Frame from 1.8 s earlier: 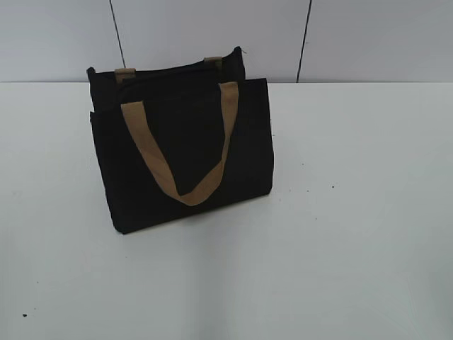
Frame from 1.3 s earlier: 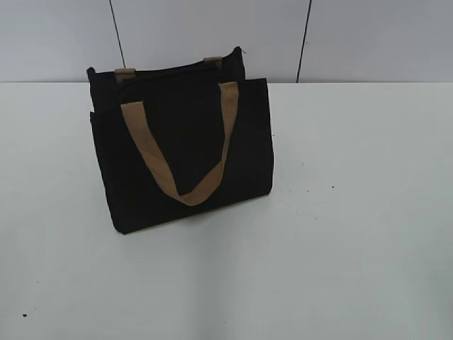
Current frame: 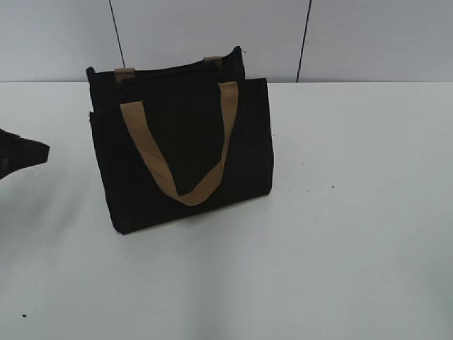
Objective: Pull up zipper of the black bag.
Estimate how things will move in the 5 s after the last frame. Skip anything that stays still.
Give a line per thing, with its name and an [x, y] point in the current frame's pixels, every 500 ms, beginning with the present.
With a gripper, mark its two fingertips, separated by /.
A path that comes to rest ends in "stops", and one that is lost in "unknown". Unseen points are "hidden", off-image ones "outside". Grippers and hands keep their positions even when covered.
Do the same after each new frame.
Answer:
metal zipper pull: hidden hidden hidden hidden hidden [91, 92] [79, 85] [78, 82] [78, 81] hidden [71, 76]
robot's left gripper: [20, 138]/[46, 147] [73, 157]/[88, 172] [103, 150]/[116, 167] [118, 157]/[128, 172] [123, 154]/[124, 155] [104, 124]/[104, 125] [85, 111]/[86, 112] [88, 109]/[88, 110] [88, 109]/[89, 109] [88, 108]/[88, 109] [85, 100]/[86, 101]
robot's right gripper: outside outside outside outside outside outside [403, 48]/[421, 26] [176, 27]/outside [78, 73]/[75, 38] [50, 88]/[42, 53] [56, 88]/[49, 56]

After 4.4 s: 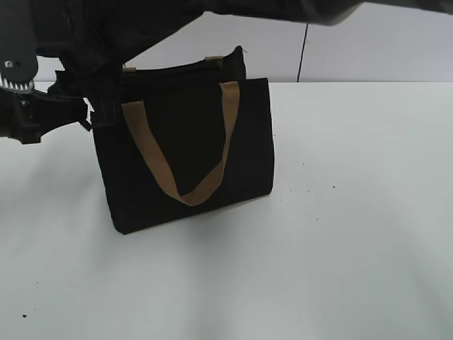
metal zipper pull: hidden hidden [72, 75] [73, 74] [68, 72] [62, 65] hidden [120, 61] [148, 63] [191, 64] [229, 64]
robot's left gripper: [88, 109]/[89, 109] [85, 100]/[86, 101] [86, 99]/[87, 100] [86, 99]/[87, 99] [86, 99]/[87, 100] [87, 98]/[88, 99] [87, 112]/[88, 112] [83, 127]/[83, 128] [73, 136]/[74, 136] [61, 134]/[62, 134] [66, 132]/[66, 132]
robot's right gripper: [51, 88]/[42, 53] [53, 90]/[46, 57] [73, 81]/[68, 55] [69, 83]/[66, 64] [64, 73]/[64, 70] [60, 59]/[61, 56] [78, 53]/[81, 52] [90, 39]/[91, 39] [151, 44]/[151, 44] [208, 52]/[208, 52] [222, 56]/[225, 53]

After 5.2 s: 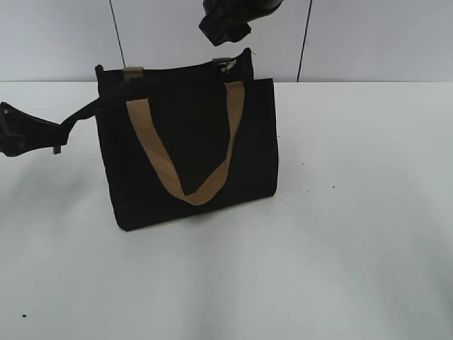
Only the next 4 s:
robot's left gripper: [64, 129]/[71, 134] [12, 90]/[36, 101] outside outside stops
robot's right gripper: [210, 42]/[236, 18] [225, 71]/[248, 37] [370, 15]/outside outside outside outside stops

